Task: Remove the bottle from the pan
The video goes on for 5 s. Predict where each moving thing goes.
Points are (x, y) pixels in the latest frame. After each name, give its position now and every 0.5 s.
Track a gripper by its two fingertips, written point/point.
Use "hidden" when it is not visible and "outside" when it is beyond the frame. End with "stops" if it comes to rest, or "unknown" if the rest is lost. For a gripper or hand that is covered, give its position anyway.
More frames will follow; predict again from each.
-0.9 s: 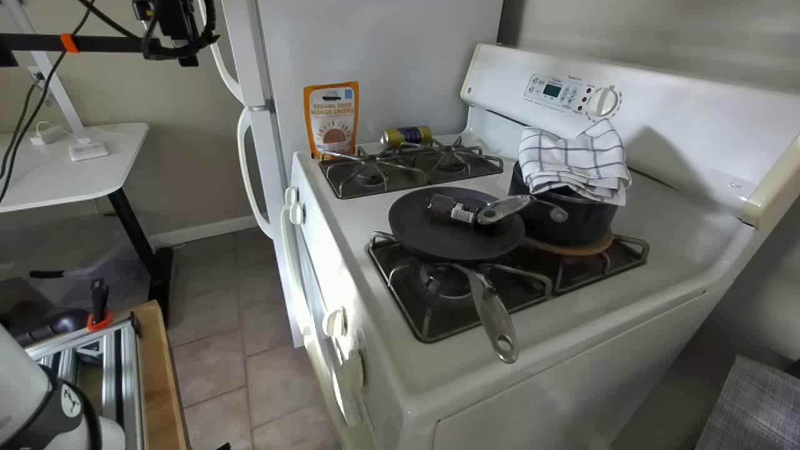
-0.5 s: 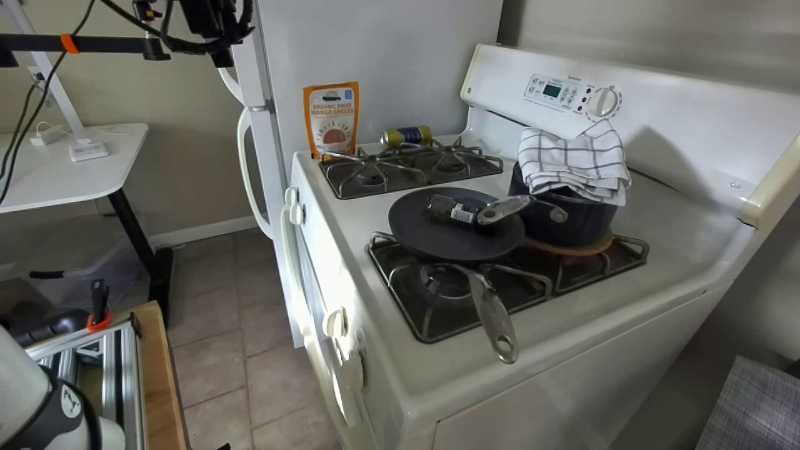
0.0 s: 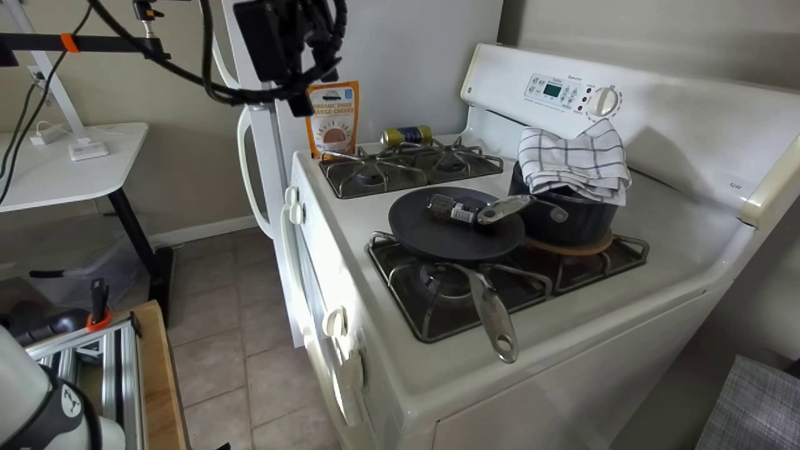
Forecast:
dark spice bottle with red cap: (462, 212) (462, 212) (462, 212) (462, 212) (462, 212) (462, 212) (462, 212) (463, 213) (462, 203) (450, 167) (434, 142)
gripper: (311, 119)/(334, 88) (357, 162)/(386, 121) (375, 161)/(407, 120) (431, 191)/(458, 150) (458, 212)/(480, 178) (448, 215)/(468, 190) (444, 227)/(464, 203) (447, 237)/(463, 219) (452, 228)/(460, 219) (439, 180)/(446, 171) (412, 137)/(416, 128)

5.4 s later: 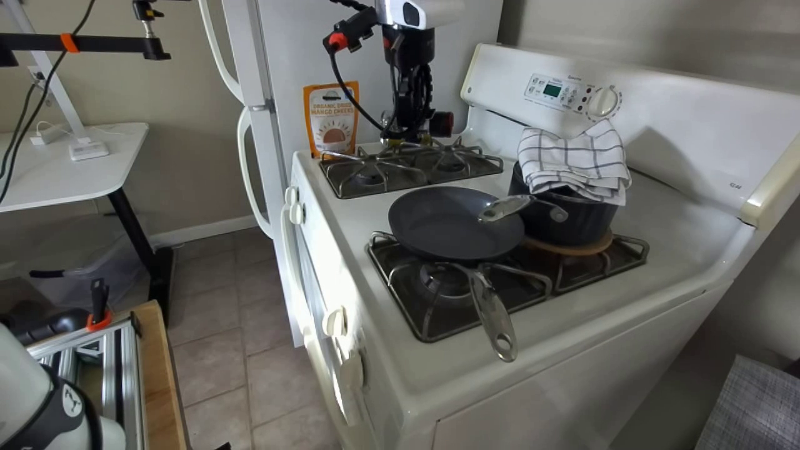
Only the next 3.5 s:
dark spice bottle with red cap: (420, 122) (388, 150) (372, 169) (368, 172) (367, 173) (366, 180) (366, 192) (366, 195)
gripper: (413, 141)/(416, 133) (379, 168)/(379, 160) (366, 179)/(366, 172) (364, 184)/(361, 178) (369, 185)/(364, 179) (367, 194)/(362, 187) (366, 206)/(362, 199) (367, 209)/(360, 199)

